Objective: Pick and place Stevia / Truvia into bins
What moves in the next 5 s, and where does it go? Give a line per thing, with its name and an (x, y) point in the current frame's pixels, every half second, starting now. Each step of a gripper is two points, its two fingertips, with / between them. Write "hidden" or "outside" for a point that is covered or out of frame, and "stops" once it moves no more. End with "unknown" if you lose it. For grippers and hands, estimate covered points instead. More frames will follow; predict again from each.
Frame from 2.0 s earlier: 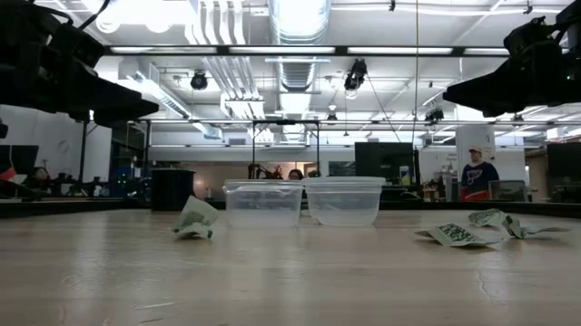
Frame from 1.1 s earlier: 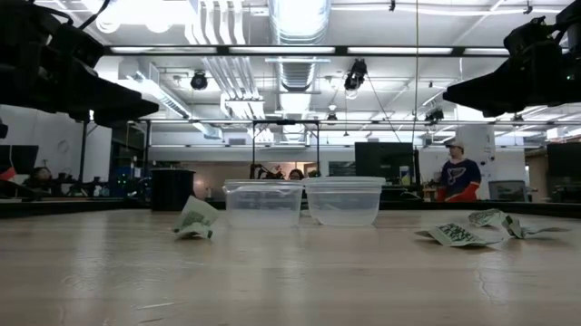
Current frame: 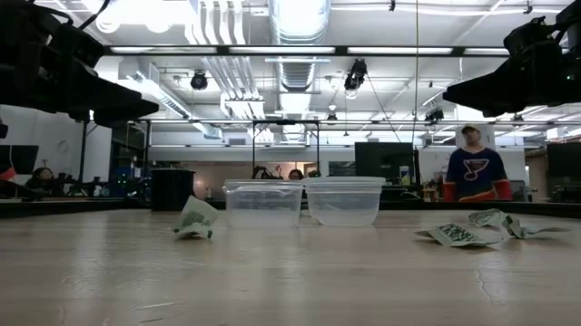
robot's right gripper: (445, 94)/(441, 98) (445, 93)/(441, 98) (445, 93)/(441, 98) (445, 94)/(441, 98) (445, 97)/(441, 94) (445, 93)/(441, 96) (444, 86)/(441, 89) (445, 80)/(441, 87) (468, 16)/(456, 31) outside outside

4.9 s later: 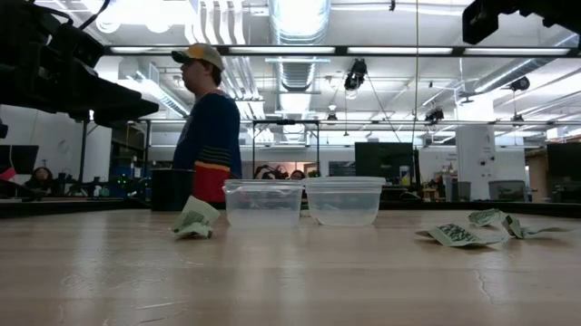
robot's right gripper: outside outside outside/(445, 6) (461, 21)/(461, 40) (554, 46)/(558, 56) outside outside outside outside outside outside

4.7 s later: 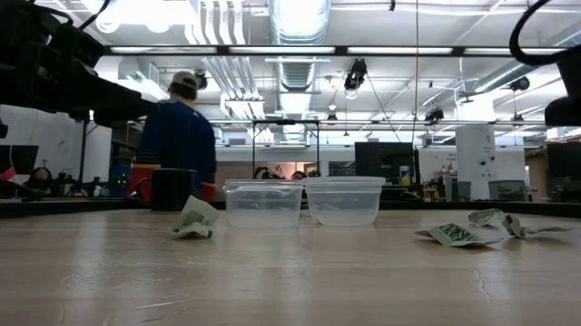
small folded green sweetener packet: hidden hidden hidden hidden (456, 125) (424, 123) (384, 121) (345, 118) (335, 117) (338, 115) (332, 166)
robot's right gripper: outside outside outside outside (457, 127)/(457, 127) (427, 98)/(427, 98) (383, 99)/(383, 99) (336, 119)/(336, 119) (329, 121)/(329, 121) stops

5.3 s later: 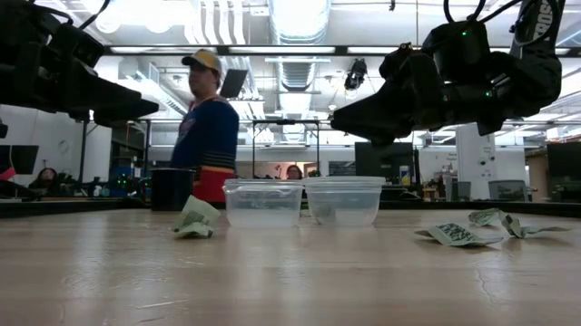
crumpled green sweetener packet: (488, 218) (488, 218) (488, 218) (488, 218) (488, 218) (487, 218) (483, 218) (478, 215) (456, 201) (391, 150) (358, 139)
robot's right gripper: (333, 118)/(330, 126) (333, 116)/(329, 129) (343, 112)/(334, 127) (407, 123)/(394, 141) (464, 165)/(451, 175) (487, 200)/(475, 204) (502, 234)/(489, 231) (491, 225)/(486, 225) (460, 212)/(459, 212) (393, 156)/(393, 156) (353, 147)/(353, 147)

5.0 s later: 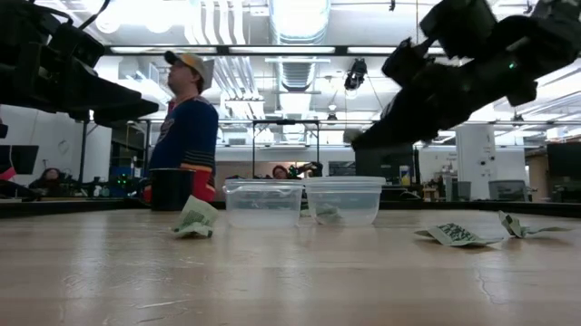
crumpled green sweetener packet: (356, 139) (343, 152) (342, 151) (342, 162) (342, 209) stops
robot's right gripper: (351, 150)/(351, 150) (339, 163)/(339, 163) (338, 161)/(338, 161) (338, 160)/(338, 161) (338, 158)/(338, 162) (349, 155)/(343, 163) (387, 139)/(376, 152) (415, 137)/(397, 152) (481, 143)/(449, 161) (505, 169)/(485, 182) (524, 188)/(503, 197)

